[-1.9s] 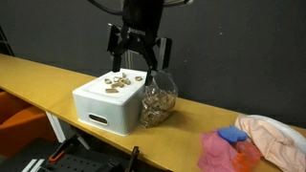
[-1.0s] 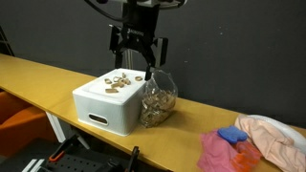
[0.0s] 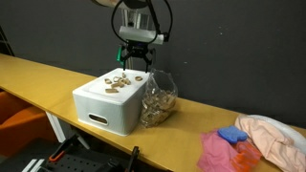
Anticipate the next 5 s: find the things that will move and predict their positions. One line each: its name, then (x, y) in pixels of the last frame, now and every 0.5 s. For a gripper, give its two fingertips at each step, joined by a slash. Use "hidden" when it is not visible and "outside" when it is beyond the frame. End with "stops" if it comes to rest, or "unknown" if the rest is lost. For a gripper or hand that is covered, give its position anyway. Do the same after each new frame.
tan rubber band: (117, 79) (117, 79) (117, 79) (117, 79) (117, 79) (118, 79) (118, 79) (121, 78) (124, 77) (133, 73) (145, 67)
tan rubber band: (127, 81) (127, 81) (127, 81) (127, 81) (127, 81) (126, 81) (126, 82) (128, 79) (129, 75) stops
gripper: (145, 72)/(125, 70) (135, 74)/(117, 72) (135, 80)/(118, 78) (133, 81)/(117, 78) (129, 79)/(113, 76) (128, 80)/(112, 77) (128, 81)/(115, 80) (124, 82)/(121, 81) (125, 78)/(125, 78) (136, 64)/(136, 64) (150, 56)/(150, 56)

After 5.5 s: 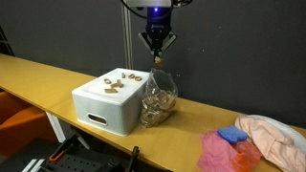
tan rubber band: (158, 61) (162, 72) (160, 81) hidden hidden hidden hidden hidden hidden hidden hidden
gripper: (159, 63)/(158, 63) (161, 74)/(161, 74) (159, 83)/(158, 83) (161, 79)/(150, 77) (160, 60)/(141, 56) (151, 53)/(133, 49) (143, 63)/(128, 60) (138, 64)/(123, 60) (138, 64)/(123, 61) (139, 64)/(124, 62) (138, 70)/(123, 68)

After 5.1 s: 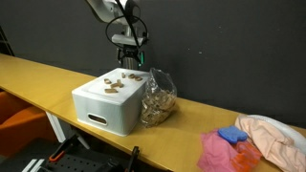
tan rubber band: (123, 75) (123, 75) (124, 75) (126, 74) (127, 73) (128, 72) (120, 75) (113, 78) (111, 80) stops
tan rubber band: (131, 76) (131, 76) (130, 76) (130, 76) (131, 74) (132, 73) (126, 76) (120, 80) stops
gripper: (138, 71)/(123, 69) (134, 76)/(120, 74) (131, 79)/(125, 78) (129, 78)/(128, 78) (130, 76)/(130, 76) (131, 74)/(130, 74) (121, 74)/(120, 74) (117, 81)/(116, 81) (118, 83)/(114, 83) (123, 82)/(111, 83) (124, 82)/(115, 83)

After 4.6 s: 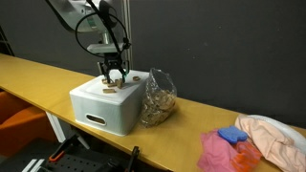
tan rubber band: (111, 82) (113, 81) (114, 80) (119, 73) (125, 65) (136, 66) (147, 67) (157, 73) (156, 79) (151, 82) hidden
tan rubber band: (119, 81) (120, 80) (122, 79) (127, 72) (132, 64) (146, 65) (159, 66) (169, 73) (165, 80) (159, 83) hidden
tan rubber band: (115, 85) (116, 83) (117, 81) (122, 74) (129, 66) (140, 67) (152, 68) (162, 73) (160, 80) (154, 83) hidden
gripper: (124, 82)/(111, 83) (124, 82)/(116, 83) (120, 82)/(119, 82) (121, 78)/(120, 78) (134, 65)/(133, 65) (149, 56)/(149, 56) (156, 68)/(156, 68) (166, 76)/(165, 76) (163, 83)/(162, 83) (152, 85)/(152, 85) (156, 85)/(154, 85)

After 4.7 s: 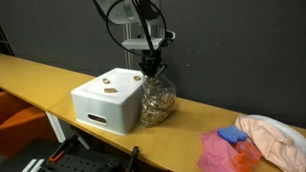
gripper: (154, 85)/(153, 85) (157, 85)/(152, 84) (157, 69)/(142, 68) (135, 63)/(118, 61) (119, 69)/(103, 68) (111, 71)/(95, 70) (112, 77)/(96, 75) (109, 81)/(100, 80) (105, 80)/(104, 80) (108, 76)/(107, 76) (102, 82)/(101, 82)

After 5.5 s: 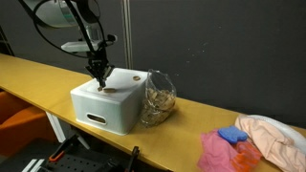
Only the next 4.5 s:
tan rubber band: (100, 88) (102, 89) (104, 89) (105, 89) (107, 87) (119, 75) (129, 76) (136, 78) (133, 77) (133, 78)
tan rubber band: (110, 90) (110, 90) (111, 90) (111, 90) (112, 91) (117, 87) stops
gripper: (104, 86)/(104, 86) (106, 86)/(105, 86) (110, 89)/(103, 89) (110, 89)/(104, 89) (109, 87)/(108, 87) (126, 73)/(126, 73) (139, 76)/(139, 76) (138, 78)/(138, 78) (134, 77)/(133, 77) (137, 78)/(131, 78)

